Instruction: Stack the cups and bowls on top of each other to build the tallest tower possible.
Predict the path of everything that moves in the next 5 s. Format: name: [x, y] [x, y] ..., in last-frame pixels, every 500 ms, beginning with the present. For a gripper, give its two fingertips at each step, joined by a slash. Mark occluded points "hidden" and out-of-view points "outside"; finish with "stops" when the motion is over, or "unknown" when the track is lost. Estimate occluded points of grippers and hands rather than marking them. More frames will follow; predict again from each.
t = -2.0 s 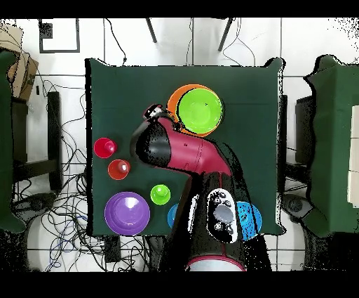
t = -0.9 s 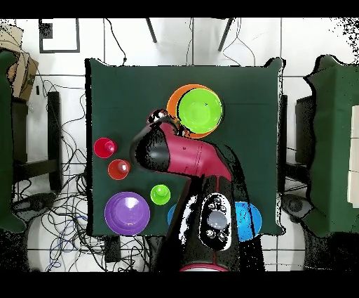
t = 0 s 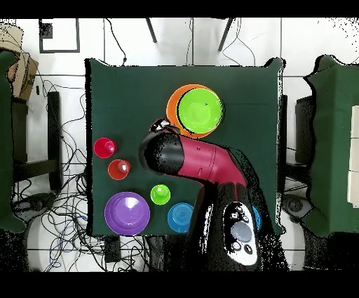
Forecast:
gripper: [170, 124]/[179, 132] [165, 128]/[174, 137] [170, 136]/[181, 142] [171, 134]/[183, 139] [168, 132]/[179, 137] [156, 135]/[168, 139] [154, 142]/[166, 146] [157, 150]/[168, 154] [156, 152]/[167, 155] [150, 157]/[161, 160] [154, 160]/[165, 163]

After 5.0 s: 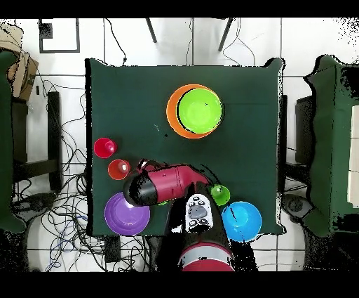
gripper: [155, 160]/[165, 163] [154, 157]/[165, 160] [141, 159]/[152, 163] [136, 164]/[147, 167] [133, 172]/[144, 175] [126, 192]/[137, 194] [133, 207]/[143, 209] [145, 206]/[155, 210] [149, 210]/[159, 213] [151, 214]/[161, 217] [153, 214]/[163, 217]

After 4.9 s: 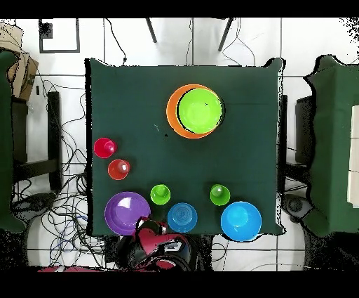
gripper: [153, 214]/[162, 217] [155, 214]/[164, 217] [155, 213]/[165, 216] [158, 205]/[167, 209] [157, 199]/[167, 203] [156, 196]/[166, 199] [154, 196]/[164, 199] [149, 197]/[160, 200] [143, 197]/[153, 200] [148, 198]/[158, 202] [150, 201]/[160, 204]

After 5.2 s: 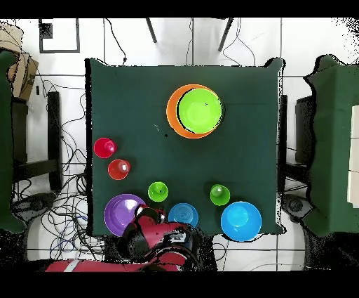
small green cup: [158, 192] [158, 192] [157, 189] [158, 190] [158, 192] [158, 192] [158, 192] [158, 193] [159, 192] [166, 193] [167, 191]
gripper: [151, 201]/[160, 205] [151, 202]/[161, 205] [150, 197]/[160, 200] [147, 190]/[157, 194] [145, 187]/[155, 190] [145, 190]/[155, 194] [146, 193]/[156, 196] [147, 194]/[157, 197] [149, 192]/[157, 195] [158, 188]/[158, 188] [159, 187]/[159, 187]

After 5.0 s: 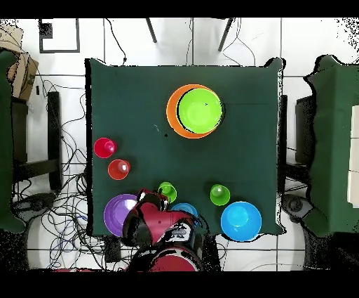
small green cup: [167, 192] [172, 183] [182, 178] [188, 170] [187, 163] [184, 157] [182, 151] [187, 139] [193, 126] [198, 122] [206, 120]
gripper: [159, 187]/[159, 187] [164, 175]/[164, 175] [176, 170]/[176, 170] [180, 161]/[180, 161] [178, 155]/[178, 155] [177, 149]/[177, 149] [176, 141]/[176, 141] [179, 130]/[179, 130] [183, 120]/[183, 120] [184, 118]/[184, 118] [193, 116]/[193, 116]

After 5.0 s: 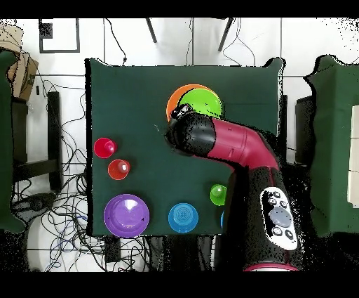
gripper: [193, 116]/[193, 116] [208, 117]/[208, 117] [210, 115]/[210, 115] [199, 117]/[199, 117] [210, 115]/[210, 115] [217, 115]/[217, 115] [220, 107]/[220, 107] [212, 106]/[212, 106] [204, 108]/[204, 108] stops

